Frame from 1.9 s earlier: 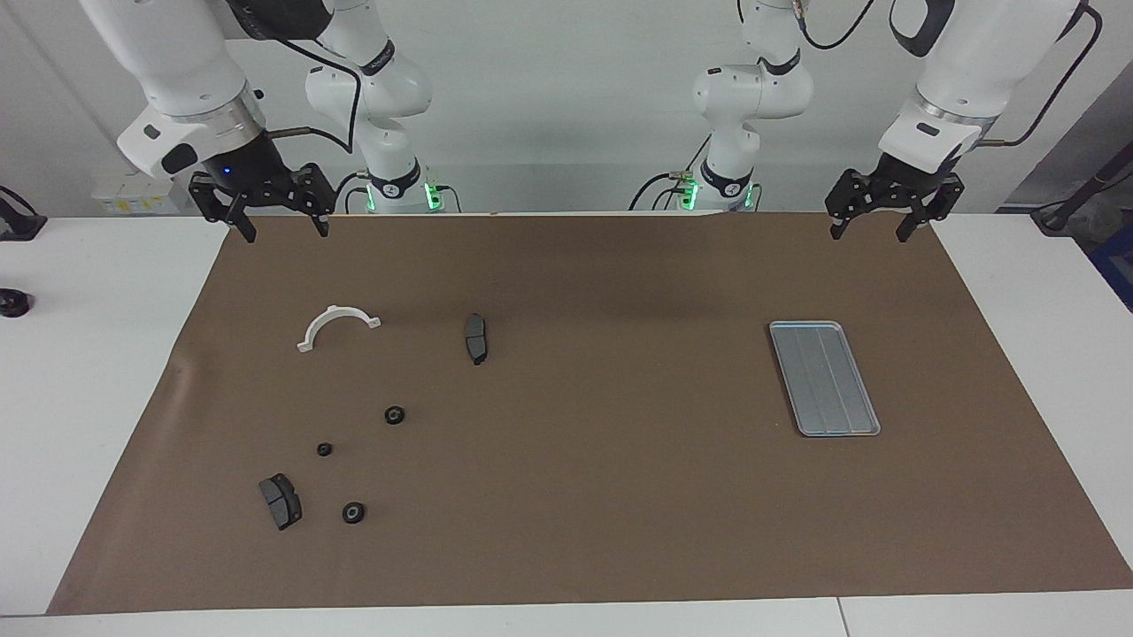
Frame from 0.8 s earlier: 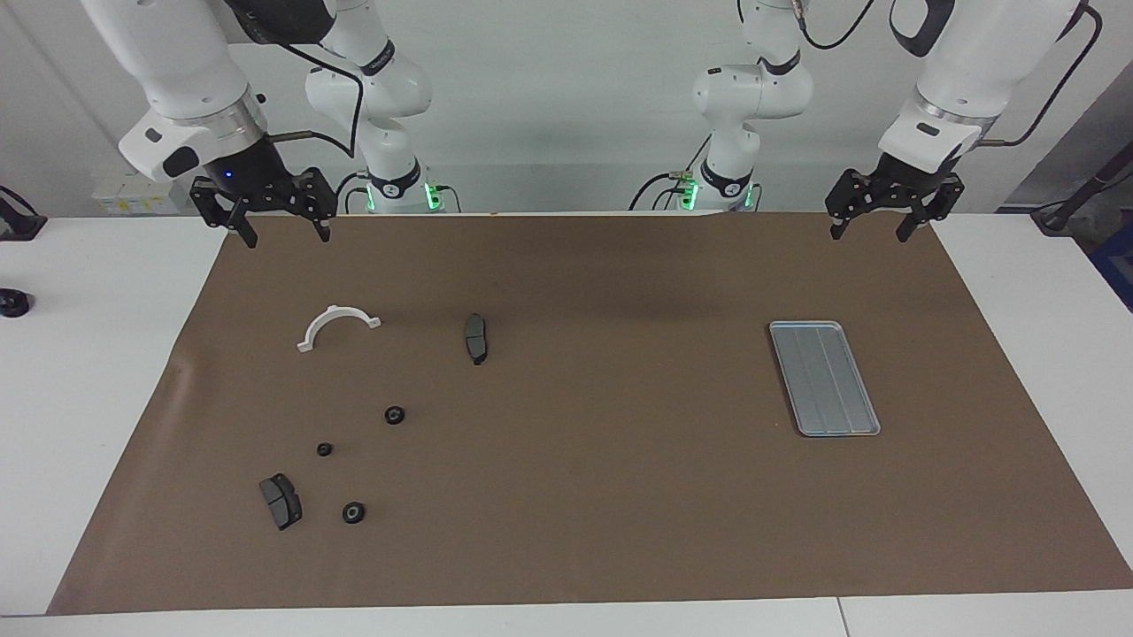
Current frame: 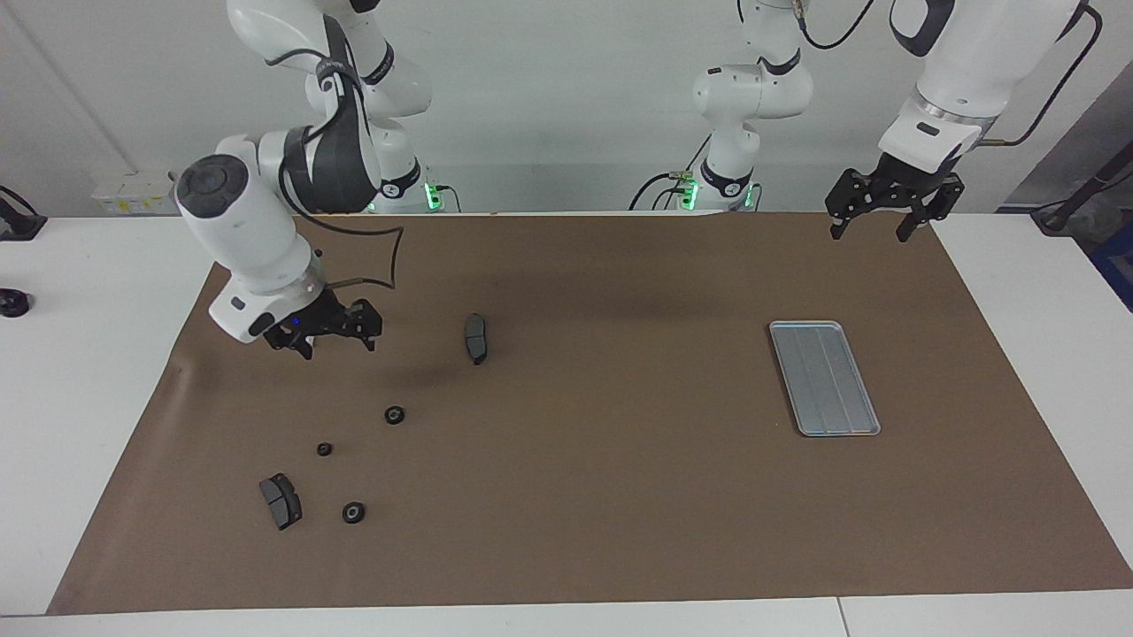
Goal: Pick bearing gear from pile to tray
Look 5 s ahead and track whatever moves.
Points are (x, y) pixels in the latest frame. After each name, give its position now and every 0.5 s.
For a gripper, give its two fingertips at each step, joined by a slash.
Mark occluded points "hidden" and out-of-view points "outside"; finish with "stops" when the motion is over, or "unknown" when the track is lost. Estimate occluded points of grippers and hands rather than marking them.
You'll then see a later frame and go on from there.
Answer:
large black bearing gear: (395, 416) (395, 416) (395, 416) (395, 416) (395, 416) (395, 416) (395, 416) (395, 417) (501, 392) (569, 374) (626, 367)
robot's right gripper: (323, 377)/(379, 369) (361, 403)/(413, 394) (363, 414)/(414, 405) (373, 412)/(418, 403) (379, 411)/(410, 405) (382, 411)/(403, 407) (384, 413)/(401, 410) (387, 414)/(405, 411) (478, 397)/(496, 392) (581, 370)/(597, 363) (631, 373)/(646, 365)

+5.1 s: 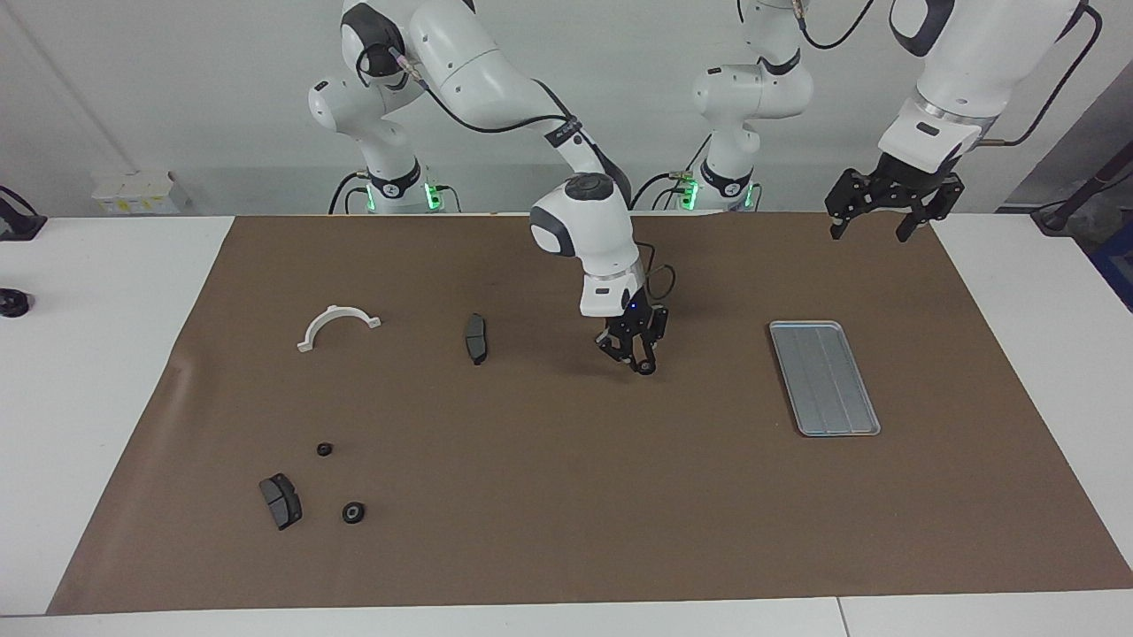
large black bearing gear: (644, 366) (642, 376) (641, 379) (641, 379) (641, 379) (641, 379) (641, 379) (641, 379) (641, 379) (680, 376) (803, 366)
robot's left gripper: (842, 233)/(903, 234) (842, 233)/(903, 234) (842, 233)/(903, 234) (840, 234)/(900, 235) (742, 300)/(794, 295) (656, 360)/(702, 350) (639, 394)/(679, 382) (630, 387)/(660, 376) (638, 385)/(654, 380) (664, 384)/(680, 378) (809, 373)/(825, 367)
robot's right gripper: (636, 370)/(650, 362) (631, 372)/(668, 351) (556, 411)/(599, 393) (413, 463)/(464, 445) (308, 484)/(358, 469) (310, 512)/(353, 500) (323, 515)/(364, 504) (330, 524)/(371, 514) (334, 530)/(368, 522) stops

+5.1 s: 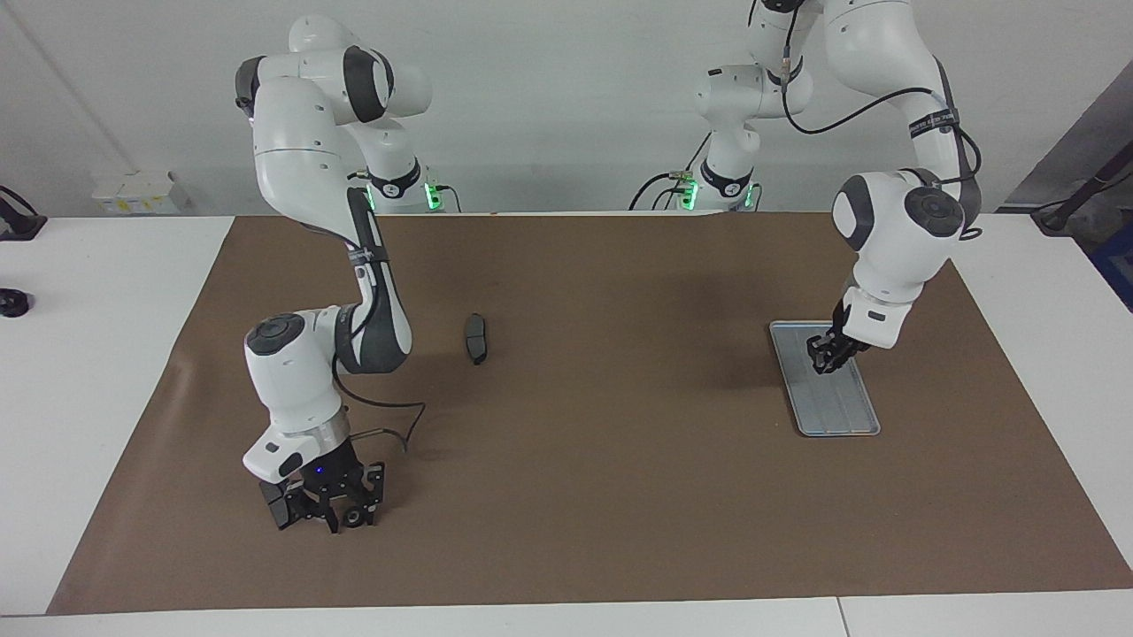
large black bearing gear: (354, 517) (354, 517) (360, 514) (461, 480) (598, 419) (656, 386) (669, 378) (667, 389) stops
robot's left gripper: (820, 370)/(836, 364) (816, 360)/(832, 355) (802, 362)/(845, 353) (806, 335)/(860, 335) (804, 320)/(860, 322) (802, 320)/(859, 322) (796, 325)/(852, 325) (781, 346)/(835, 343) (689, 388)/(736, 378) (652, 394)/(694, 380) (653, 391)/(684, 378)
robot's right gripper: (334, 530)/(367, 522) (338, 529)/(365, 523) (347, 527)/(368, 522) (457, 497)/(478, 490) (595, 430)/(613, 423) (653, 400)/(669, 391) (665, 389)/(684, 376) (639, 405)/(676, 384) (516, 476)/(560, 460) (375, 505)/(423, 495) (312, 482)/(355, 474)

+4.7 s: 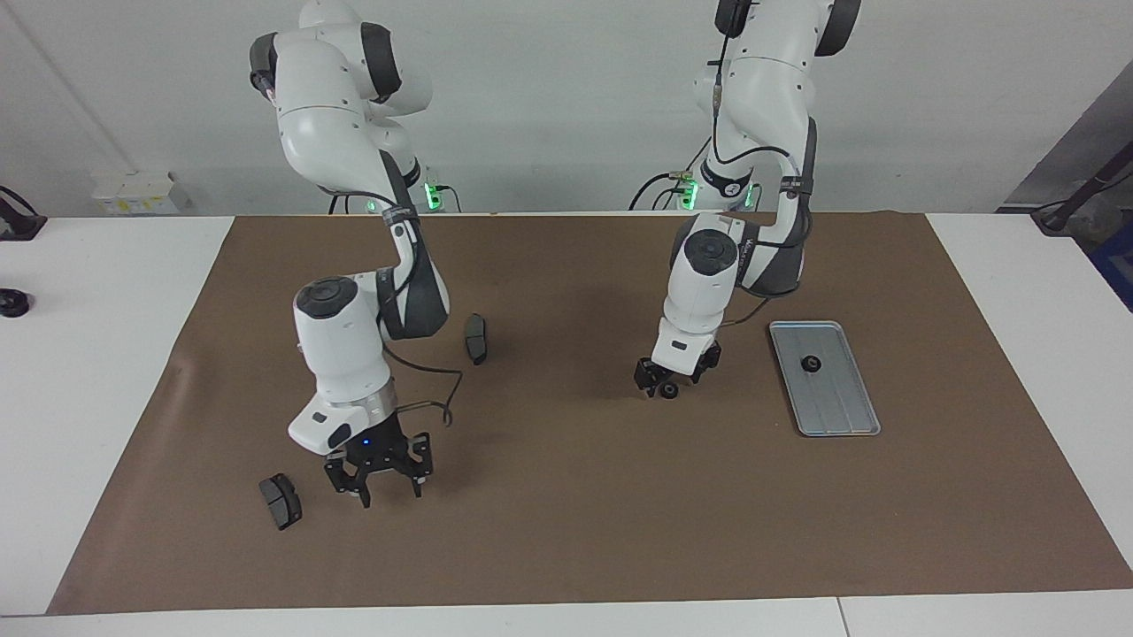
large black bearing gear: (667, 389) (670, 390) (704, 386) (807, 373) (854, 368) (849, 365) (840, 367) stops
small black bearing gear: hidden hidden (324, 449) (324, 449) (324, 449) (324, 449) (324, 451) (343, 450) (476, 421) (598, 383) (674, 366)
robot's left gripper: (655, 393)/(689, 379) (661, 391)/(677, 384) (677, 393)/(691, 387) (800, 372)/(816, 367) (856, 363)/(872, 360) (835, 360)/(853, 358) (826, 356)/(871, 351) (817, 337)/(869, 337) (805, 306)/(861, 308) (809, 302)/(866, 301) (796, 325)/(850, 320)
robot's right gripper: (326, 493)/(371, 484) (317, 477)/(357, 469) (305, 467)/(341, 462) (313, 460)/(339, 456) (310, 457)/(333, 453) (311, 457)/(330, 454) (314, 456)/(328, 454) (352, 454)/(367, 451) (511, 419)/(525, 414) (615, 390)/(627, 386) (672, 371)/(686, 363)

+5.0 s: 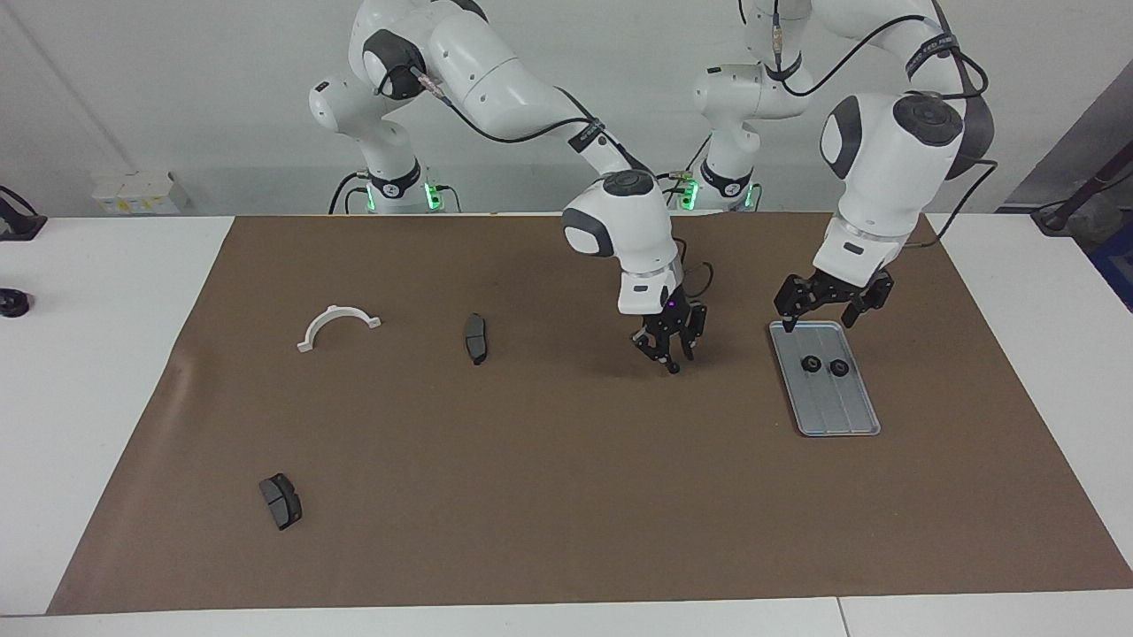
small black bearing gear: (674, 366) (691, 380) (696, 384) (696, 384) (696, 384) (696, 384) (731, 381) (827, 374) (835, 386) (829, 392) (828, 393)
robot's left gripper: (796, 325)/(850, 320) (781, 342)/(834, 336) (699, 379)/(745, 370) (687, 388)/(715, 380) (693, 389)/(710, 384) (695, 389)/(706, 386) (711, 389)/(722, 386) (845, 370)/(857, 367) (835, 389)/(845, 387) (827, 396)/(859, 388) (829, 344)/(882, 338)
robot's right gripper: (672, 371)/(687, 363) (630, 397)/(676, 378) (483, 392)/(542, 379) (330, 331)/(393, 331) (282, 246)/(344, 251) (258, 262)/(319, 260) (240, 269)/(306, 267) (248, 272)/(314, 268) (252, 270)/(318, 266) (259, 261)/(323, 257) (258, 261)/(322, 257)

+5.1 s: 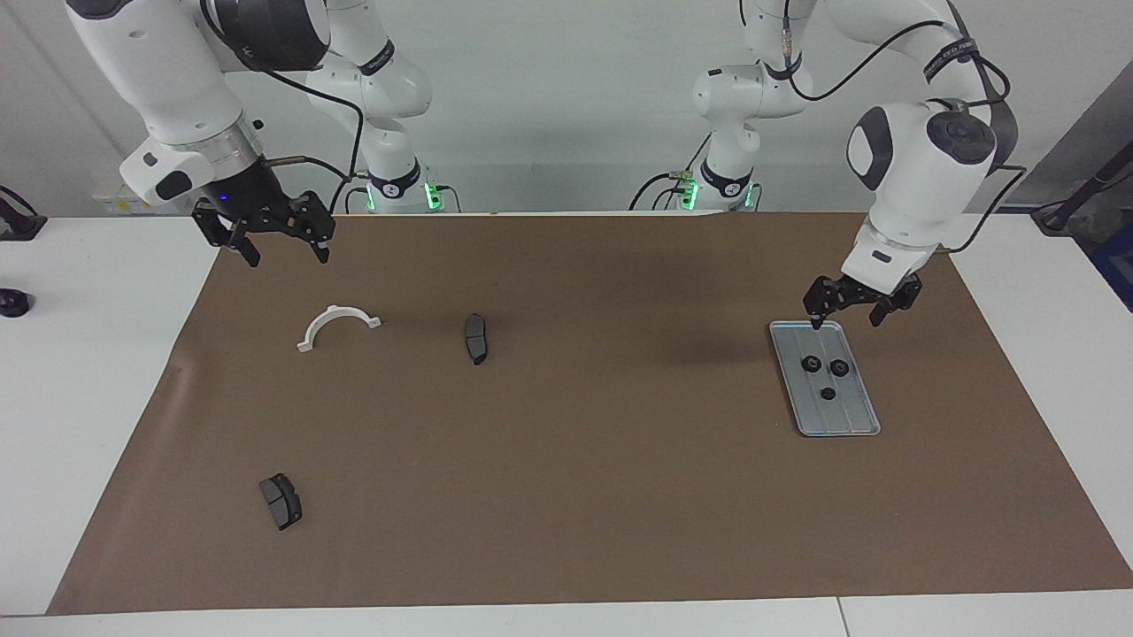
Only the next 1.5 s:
robot's left gripper: (821, 324)/(876, 320) (836, 258)/(894, 255) (842, 243)/(899, 241) (844, 235)/(902, 235)

